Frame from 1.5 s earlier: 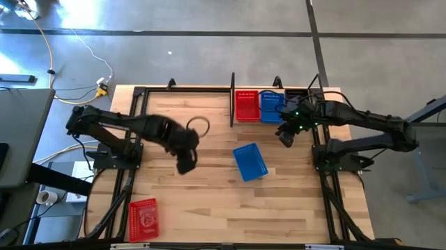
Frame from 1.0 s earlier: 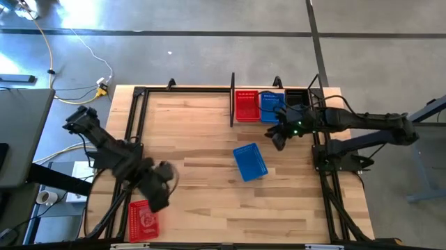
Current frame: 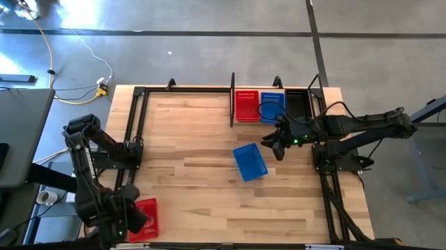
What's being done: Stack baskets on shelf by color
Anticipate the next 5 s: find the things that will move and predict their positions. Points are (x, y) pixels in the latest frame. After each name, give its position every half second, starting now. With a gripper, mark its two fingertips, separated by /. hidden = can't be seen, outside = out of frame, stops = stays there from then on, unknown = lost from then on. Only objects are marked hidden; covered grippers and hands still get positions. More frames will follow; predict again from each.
red plastic basket: (144, 219) (144, 219) (144, 219) (144, 219) (144, 219) (144, 219) (144, 219) (144, 220) (144, 222) (150, 219) (171, 205)
robot's left gripper: (128, 210)/(134, 214) (127, 213)/(133, 217) (128, 216)/(134, 219) (128, 217)/(134, 219) (134, 203)/(140, 207) (144, 197)/(147, 203) (144, 199)/(146, 205) (140, 199)/(141, 205) (141, 202)/(142, 205) (144, 202)/(144, 202) (160, 191)/(160, 191)
robot's right gripper: (261, 143)/(262, 139) (261, 142)/(262, 139) (261, 143)/(262, 139) (261, 146)/(262, 143) (260, 146)/(261, 142) (260, 146)/(261, 143) (260, 147)/(261, 143) (260, 147)/(261, 143) (259, 146)/(260, 142) (259, 150)/(260, 146) (262, 161)/(262, 156)

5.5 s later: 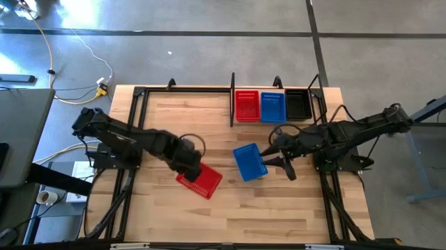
red plastic basket: (199, 178) (209, 163) (210, 165) (211, 165) (213, 165) (218, 166) (223, 167) (226, 161) (231, 152) (233, 141) (237, 123)
robot's left gripper: (184, 169)/(184, 169) (193, 159)/(193, 159) (193, 161)/(193, 161) (193, 160)/(194, 160) (199, 166)/(199, 166) (204, 167)/(204, 167) (207, 162)/(210, 162) (207, 154)/(212, 155) (211, 138)/(216, 140) (213, 121)/(216, 124) (206, 110)/(209, 114)
robot's right gripper: (261, 163)/(259, 157) (257, 158)/(254, 148) (251, 172)/(245, 163) (241, 172)/(234, 165) (239, 173)/(233, 167) (240, 172)/(235, 168) (240, 170)/(239, 170) (242, 169)/(242, 169) (245, 165)/(245, 165) (242, 156)/(242, 156) (238, 141)/(238, 141)

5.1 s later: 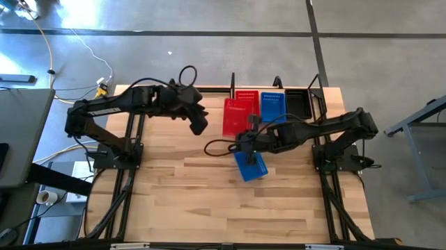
red plastic basket: (238, 118) (251, 106) (277, 87) (263, 91) (249, 99) (247, 101) (248, 101) (247, 102) stops
robot's left gripper: (205, 109)/(208, 113) (200, 107)/(203, 111) (199, 105)/(202, 109) (198, 102)/(201, 105) (196, 95)/(199, 99) (194, 92)/(198, 95) (194, 92)/(198, 95) (194, 92)/(198, 95) (194, 92)/(198, 95) (196, 97)/(199, 100) (191, 104)/(194, 108)
robot's right gripper: (238, 138)/(238, 138) (251, 125)/(251, 125) (272, 107)/(272, 107) (261, 108)/(261, 108) (251, 114)/(251, 114) (249, 116)/(249, 116) (250, 114)/(250, 114) (249, 116)/(249, 114) (249, 114)/(249, 111) (249, 120)/(249, 117) (253, 156)/(252, 152)

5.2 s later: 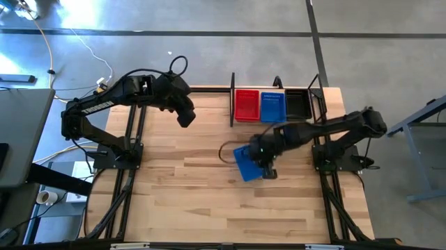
blue plastic basket: (250, 162) (250, 162) (250, 162) (252, 162) (254, 160) (260, 146) (275, 119) (279, 105) (276, 101) (274, 102) (273, 105)
robot's left gripper: (191, 104)/(194, 108) (191, 104)/(193, 108) (191, 104)/(193, 108) (191, 104)/(193, 108) (191, 104)/(193, 108) (191, 104)/(193, 108) (191, 104)/(193, 108) (191, 104)/(194, 108) (191, 104)/(194, 108) (196, 94)/(199, 98) (195, 93)/(198, 97)
robot's right gripper: (255, 166)/(254, 162) (256, 178)/(255, 174) (255, 180)/(254, 176) (256, 182)/(255, 178) (255, 179)/(255, 179) (255, 163)/(255, 163) (272, 137)/(272, 137) (281, 120)/(281, 120) (275, 112)/(275, 112) (273, 118)/(273, 118) (273, 118)/(273, 118)

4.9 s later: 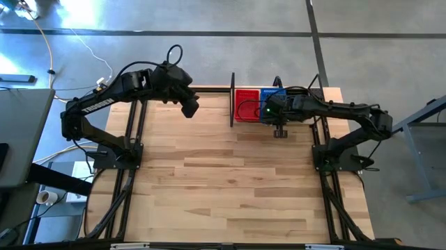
robot's left gripper: (195, 93)/(198, 97) (195, 93)/(198, 97) (195, 92)/(198, 96) (193, 94)/(196, 98) (187, 106)/(188, 110) (178, 116)/(179, 120) (176, 126)/(176, 130) stops
robot's right gripper: (273, 118)/(273, 118) (273, 118)/(274, 115) (275, 117)/(276, 112) (272, 117)/(274, 112) (250, 102)/(252, 98) (248, 110)/(250, 106) (248, 109)/(250, 105) (279, 101)/(282, 97) (297, 109)/(298, 104) (282, 129)/(283, 125) (277, 143)/(277, 139)

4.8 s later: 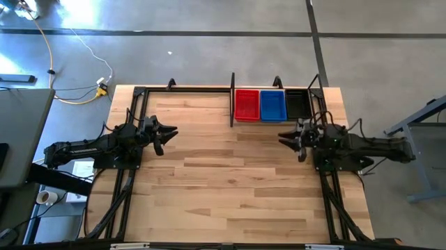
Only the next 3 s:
robot's right gripper: (278, 139)/(278, 135) (276, 146)/(275, 142) stops

